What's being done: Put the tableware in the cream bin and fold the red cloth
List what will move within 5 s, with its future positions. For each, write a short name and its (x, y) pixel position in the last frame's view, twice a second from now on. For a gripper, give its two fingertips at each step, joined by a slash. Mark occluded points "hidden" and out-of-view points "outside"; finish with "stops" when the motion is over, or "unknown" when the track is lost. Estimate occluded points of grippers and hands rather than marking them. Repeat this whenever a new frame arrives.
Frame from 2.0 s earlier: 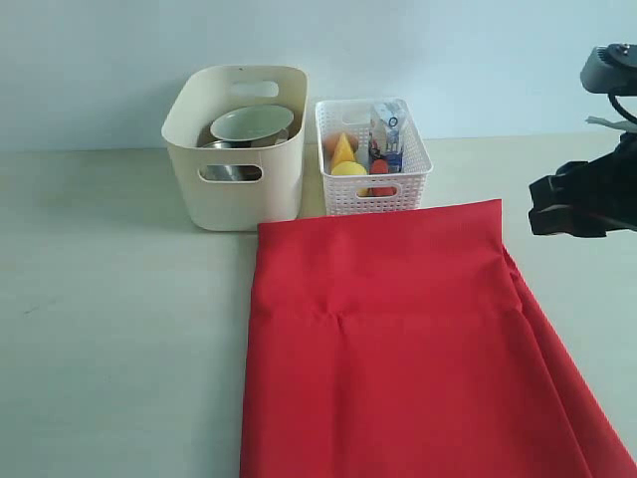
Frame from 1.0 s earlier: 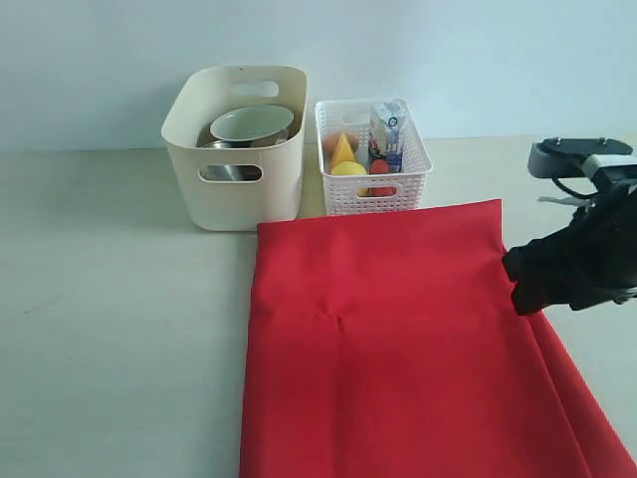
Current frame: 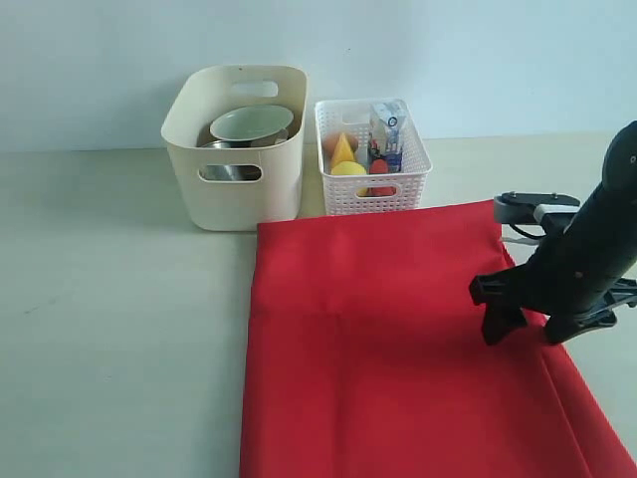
red cloth: (410, 351) (410, 351) (410, 351) (426, 351) (468, 348) (515, 344) (553, 341) (553, 341) (553, 341) (553, 341) (581, 311)
robot's right gripper: (487, 336)/(549, 336) (495, 338)/(541, 338) (493, 339)/(537, 338) (537, 339)/(538, 339) (604, 345)/(605, 345) outside outside outside (606, 310)/(606, 310) (606, 352)/(606, 352) outside

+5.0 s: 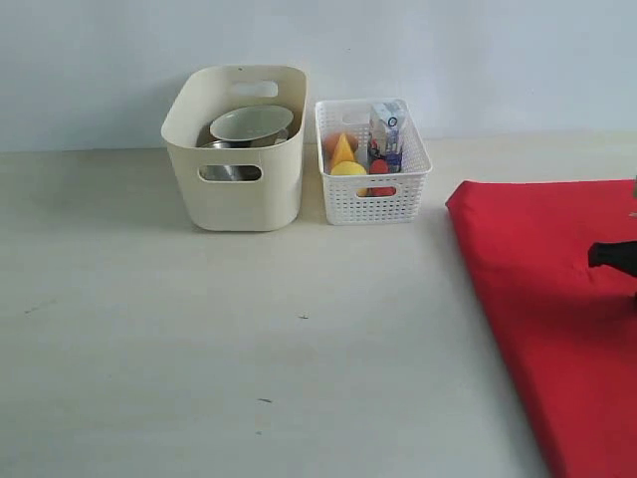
red cloth: (581, 311) (563, 251) (558, 251) (550, 233) (546, 223) (544, 217) stops
robot's right gripper: outside (575, 242)/(576, 242) (558, 234)/(558, 235) (538, 229)/(539, 229) (530, 210)/(531, 210) (538, 164)/(538, 164) (622, 50)/(622, 50) outside stops

